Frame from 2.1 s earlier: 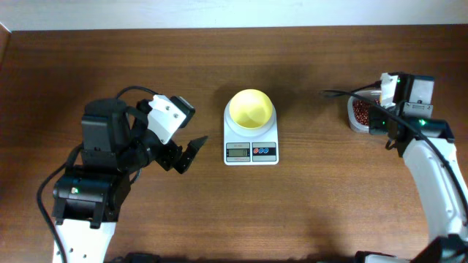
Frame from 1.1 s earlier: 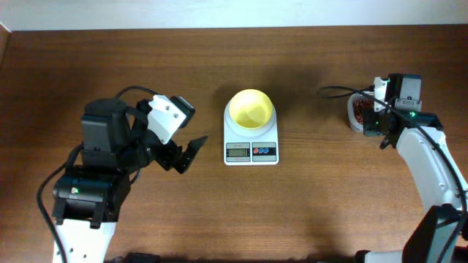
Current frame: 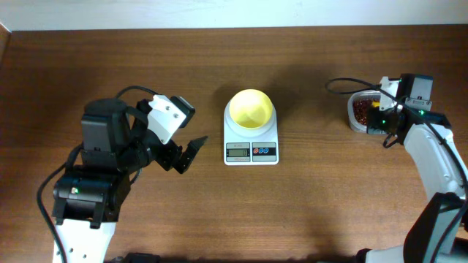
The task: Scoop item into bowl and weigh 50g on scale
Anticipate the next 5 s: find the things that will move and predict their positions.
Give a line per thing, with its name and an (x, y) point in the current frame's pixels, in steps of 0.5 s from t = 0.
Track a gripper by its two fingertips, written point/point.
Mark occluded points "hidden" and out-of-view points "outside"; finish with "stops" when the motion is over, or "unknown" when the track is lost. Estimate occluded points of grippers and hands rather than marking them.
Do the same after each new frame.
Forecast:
yellow measuring scoop: (375, 109) (373, 113) (376, 115) (380, 117) (383, 115) (383, 113) (380, 110) (366, 104) (329, 95) (281, 92) (267, 91)
robot's right gripper: (378, 119)/(378, 119) (377, 120)/(377, 120) (379, 124)/(379, 124) (381, 124)/(381, 124) (393, 123)/(393, 123) (392, 120)/(392, 120) (390, 117)/(390, 117) (384, 112)/(384, 112) (338, 102)/(338, 102) (293, 99)/(293, 99) (279, 99)/(279, 99)

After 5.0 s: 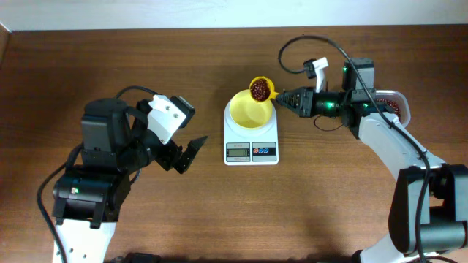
yellow measuring scoop: (267, 91) (265, 93) (263, 94) (266, 93) (265, 93) (263, 94) (262, 96) (261, 95) (260, 94) (257, 92) (261, 88)

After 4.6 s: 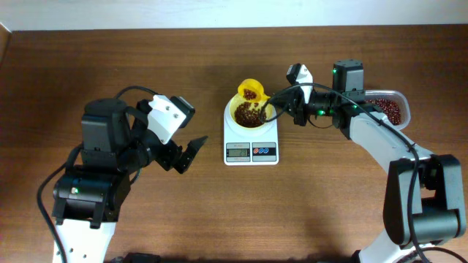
yellow measuring scoop: (257, 92) (262, 87) (266, 85) (269, 80) (290, 47) (312, 56) hidden (390, 111) (375, 118) (378, 113) (381, 104)
robot's right gripper: (271, 100)/(271, 100) (284, 95)/(284, 95) (282, 94)/(282, 93) (281, 93)/(281, 92) (307, 56)/(307, 56) (316, 64)/(316, 64) (397, 85)/(397, 85) (393, 105)/(393, 105) (369, 118)/(370, 118) (389, 116)/(389, 116) (392, 109)/(392, 109)

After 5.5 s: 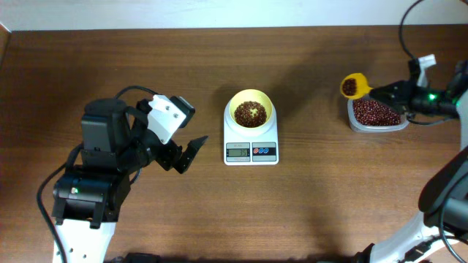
yellow measuring scoop: (360, 88) (302, 91) (260, 96) (261, 96) (261, 95) (262, 93) (261, 93) (260, 93) stops
robot's right gripper: (372, 94)/(372, 94) (306, 94)/(306, 94) (274, 101)/(274, 101) (276, 100)/(276, 99) (276, 100)/(276, 99) (278, 96)/(278, 96) (277, 97)/(277, 97) (275, 97)/(275, 97) (275, 97)/(275, 97) (274, 97)/(274, 97) (273, 100)/(273, 100)

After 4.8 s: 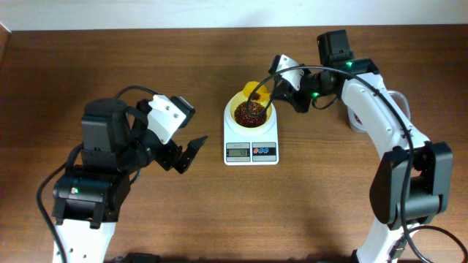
yellow measuring scoop: (260, 93) (254, 96) (260, 94) (333, 88) (335, 88) (337, 87) (303, 92) (260, 98) (255, 100) (250, 103) (247, 109)
robot's right gripper: (273, 97)/(273, 96) (269, 100)/(269, 99) (273, 97)/(273, 97) (345, 95)/(345, 95) (398, 100)/(398, 100) (364, 97)/(364, 97) (283, 91)/(283, 91) (270, 101)/(270, 101) (266, 107)/(266, 106) (265, 110)/(265, 110) (259, 116)/(259, 116)

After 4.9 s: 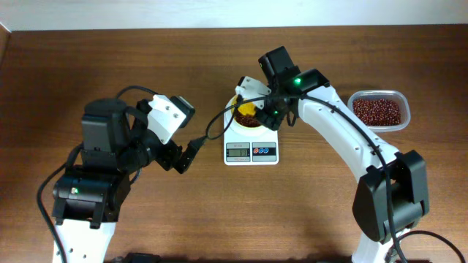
yellow measuring scoop: (248, 108) (249, 110) (256, 105) (258, 101) (258, 99) (254, 100) (250, 102) (250, 103) (248, 103) (266, 99) (340, 90)
robot's right gripper: (261, 115)/(261, 115) (257, 117)/(257, 117) (264, 109)/(264, 109) (270, 103)/(270, 103) (266, 104)/(266, 104) (266, 103)/(266, 103) (259, 107)/(259, 107) (257, 108)/(257, 108) (260, 106)/(261, 106) (257, 103)/(257, 103) (351, 94)/(351, 94)

